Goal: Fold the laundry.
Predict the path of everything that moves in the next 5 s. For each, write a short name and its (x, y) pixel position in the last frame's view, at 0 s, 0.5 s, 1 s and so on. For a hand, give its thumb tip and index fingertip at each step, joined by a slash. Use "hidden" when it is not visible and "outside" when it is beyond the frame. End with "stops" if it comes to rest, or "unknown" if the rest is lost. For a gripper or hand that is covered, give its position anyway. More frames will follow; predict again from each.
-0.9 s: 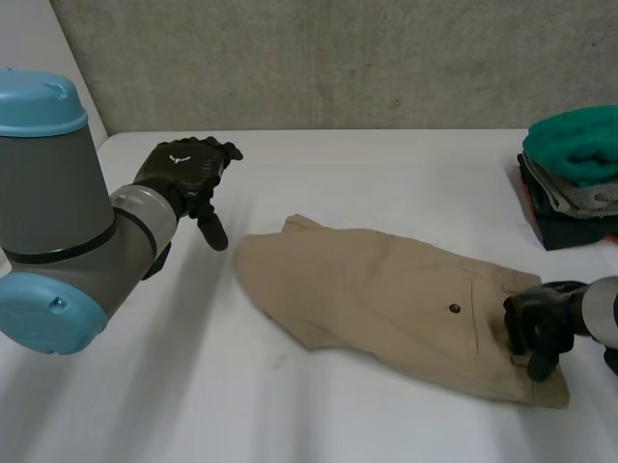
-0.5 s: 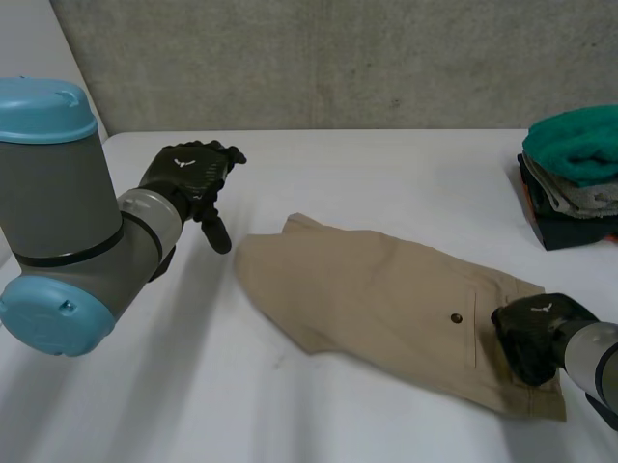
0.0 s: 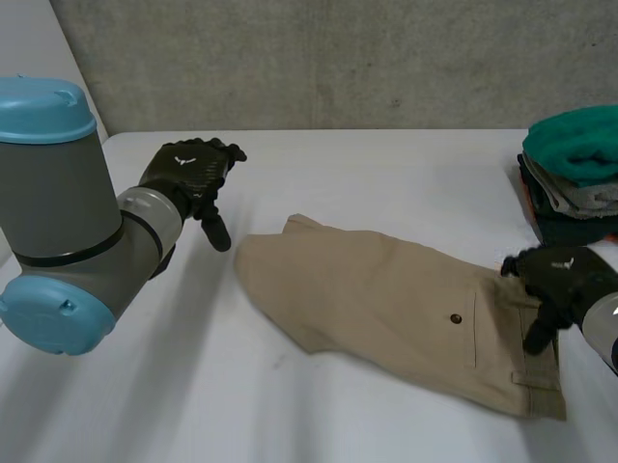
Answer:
khaki shorts: (401, 314) (401, 314) (406, 272) (282, 204) (159, 135) (154, 183) (174, 193) (162, 233) (179, 207) (301, 260) (323, 72)
left black robot hand: (223, 247)/(243, 158) (227, 232)/(250, 145) (261, 221)/(304, 152) (218, 166)/(244, 114) (175, 112)/(183, 75) (146, 117)/(159, 77) (127, 70)/(145, 31) (116, 114)/(127, 82) (147, 84)/(162, 48) (174, 217)/(182, 191) outside
right black robot hand: (530, 349)/(505, 272) (485, 295)/(472, 258) (445, 194)/(428, 174) (430, 154)/(410, 118) (414, 115)/(392, 63) (350, 251)/(336, 169) (323, 249)/(317, 227) (423, 234)/(394, 157) (299, 298)/(307, 272) (497, 207)/(462, 174) outside

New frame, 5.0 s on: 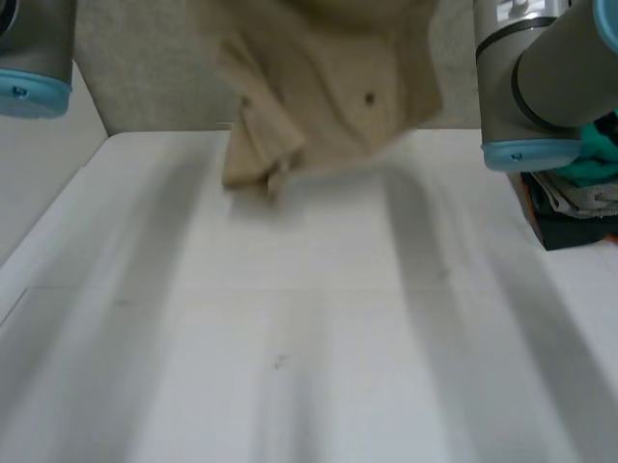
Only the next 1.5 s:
khaki shorts: (323, 72) (325, 130) (327, 188) (328, 234)
robot's left hand: outside (197, 170) (174, 234) (209, 272)
robot's right hand: outside (440, 192) (460, 267) (466, 271)

